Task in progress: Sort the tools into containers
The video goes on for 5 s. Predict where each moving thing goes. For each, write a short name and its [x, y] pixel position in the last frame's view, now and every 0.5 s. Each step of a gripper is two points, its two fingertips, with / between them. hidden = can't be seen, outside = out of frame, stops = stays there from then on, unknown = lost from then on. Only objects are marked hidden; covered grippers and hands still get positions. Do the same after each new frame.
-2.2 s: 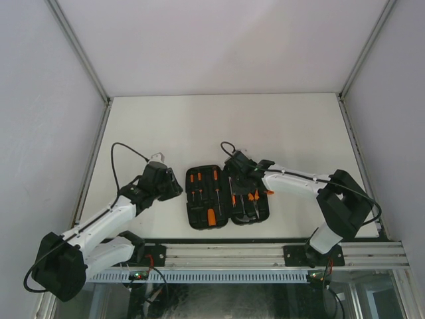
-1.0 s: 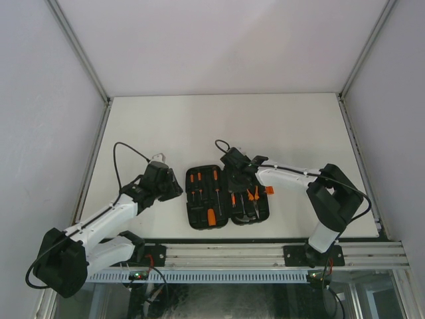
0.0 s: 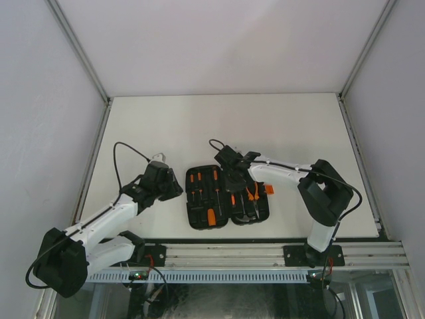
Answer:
black tool case with orange latch: [228, 195] [228, 195] [228, 195] [228, 195] [228, 195] [228, 195] [227, 195] [225, 195] [221, 193] [218, 190] [217, 188]
robot's left gripper: [175, 192]/[181, 190] [173, 190]/[182, 188] [177, 188]/[186, 185] [184, 193]/[192, 191] [189, 202]/[195, 200] [191, 198]/[195, 197] [189, 199]/[192, 198] [187, 196]/[191, 195] [184, 193]/[187, 192] [185, 180]/[189, 179] [194, 173]/[198, 172]
robot's right gripper: [231, 192]/[231, 192] [227, 187]/[228, 187] [245, 175]/[248, 175] [273, 181]/[276, 182] [271, 182]/[274, 183] [271, 184]/[274, 185] [271, 189]/[272, 190] [265, 194]/[266, 194] [258, 193]/[259, 193] [254, 193]/[254, 193] [245, 195]/[245, 195]

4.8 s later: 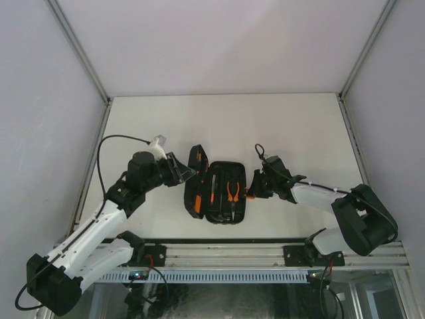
robot's left gripper: [191, 173]/[195, 172] [200, 173]/[204, 172] [207, 174]/[211, 174] [213, 174]/[218, 173] [218, 171]/[225, 170] [219, 175]/[229, 174] [211, 172]/[223, 172] [205, 181]/[220, 182] [200, 193]/[213, 194] stops
robot's right gripper: [246, 194]/[247, 195] [244, 196]/[245, 196] [244, 197]/[245, 197] [245, 197]/[245, 197] [246, 198]/[247, 198] [246, 199]/[247, 199] [251, 193]/[253, 193] [256, 193]/[264, 193] [239, 204]/[245, 205] [234, 197]/[237, 198] [239, 186]/[245, 187]

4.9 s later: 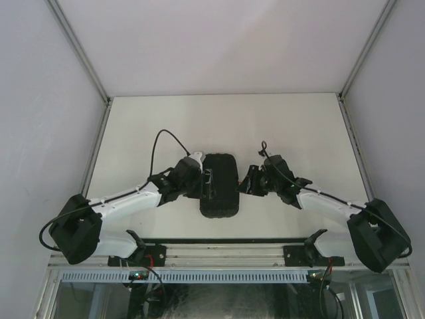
robot's left gripper: [201, 192]/[215, 193] [201, 192]/[215, 193] [204, 190]/[217, 191] [208, 188]/[220, 188] stops
robot's right gripper: [237, 189]/[243, 190] [252, 179]/[262, 181] [256, 190]/[265, 194] [254, 187]/[263, 194] [251, 189]/[257, 199] [257, 185]/[259, 196] [258, 182]/[260, 194] [255, 177]/[261, 188] [246, 178]/[255, 189] [249, 178]/[260, 187] [245, 178]/[255, 186]

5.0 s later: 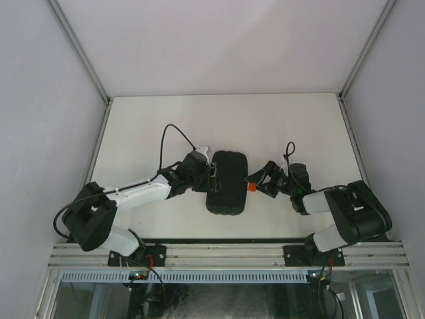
robot's right gripper: [245, 178]/[254, 186] [248, 178]/[255, 184] [245, 181]/[249, 185] [244, 182]/[248, 186] [245, 182]/[249, 185] [247, 180]/[251, 184] [250, 182]/[251, 183] [254, 183]/[255, 184] [254, 182]/[255, 183] [251, 180]/[252, 180] [243, 176]/[246, 177]

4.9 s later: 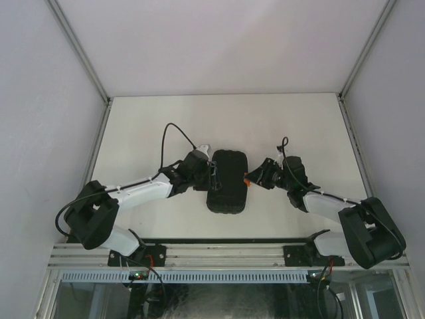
robot's right gripper: [243, 176]/[246, 178] [245, 176]/[246, 176] [245, 178]/[247, 178] [245, 177]/[245, 177] [244, 176]/[247, 177] [253, 179]/[256, 179] [260, 179]/[260, 179] [255, 180]/[255, 180] [254, 183]/[254, 183] [249, 183]/[249, 183] [255, 178]/[259, 178]

